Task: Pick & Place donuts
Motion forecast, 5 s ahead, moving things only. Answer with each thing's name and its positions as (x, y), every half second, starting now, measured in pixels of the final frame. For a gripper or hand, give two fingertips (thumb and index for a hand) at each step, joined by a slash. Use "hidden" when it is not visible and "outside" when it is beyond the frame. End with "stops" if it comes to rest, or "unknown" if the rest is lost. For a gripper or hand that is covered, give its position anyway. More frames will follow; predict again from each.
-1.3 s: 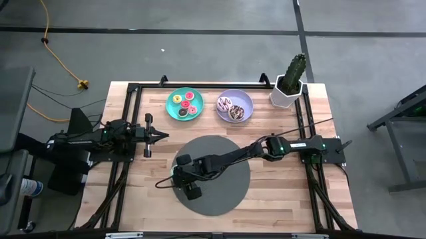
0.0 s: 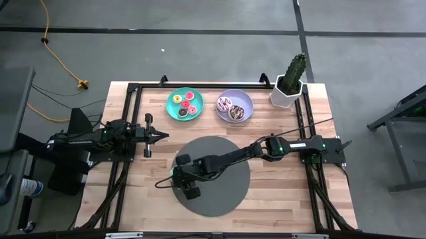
pale green frosted donut: (178, 171) hidden hidden hidden hidden (234, 92) (237, 96) (237, 98) stops
human hand: outside outside outside outside outside (217, 233)/(220, 224) (220, 229)/(224, 218) (221, 227)/(226, 217) (223, 225)/(228, 215) (229, 223)/(233, 213) (237, 228)/(238, 216)
robot's right gripper: (179, 184)/(177, 178) (178, 175)/(177, 169) (192, 154)/(192, 148) (206, 129)/(207, 123) (216, 104)/(219, 99) (226, 93)/(231, 90) (228, 98)/(233, 96) (230, 98)/(235, 97) (231, 99)/(236, 97) (228, 98)/(240, 94) (227, 89)/(237, 83)

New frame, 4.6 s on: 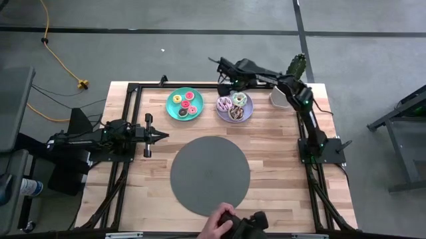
robot's right gripper: (229, 94)/(241, 90) (227, 89)/(237, 82) (237, 109)/(239, 105) (261, 134)/(261, 134) (268, 138)/(268, 138) (270, 138)/(270, 138) (271, 137)/(271, 137) (270, 137)/(270, 137) (268, 136)/(268, 136) (268, 132)/(268, 132) (268, 132)/(268, 132)

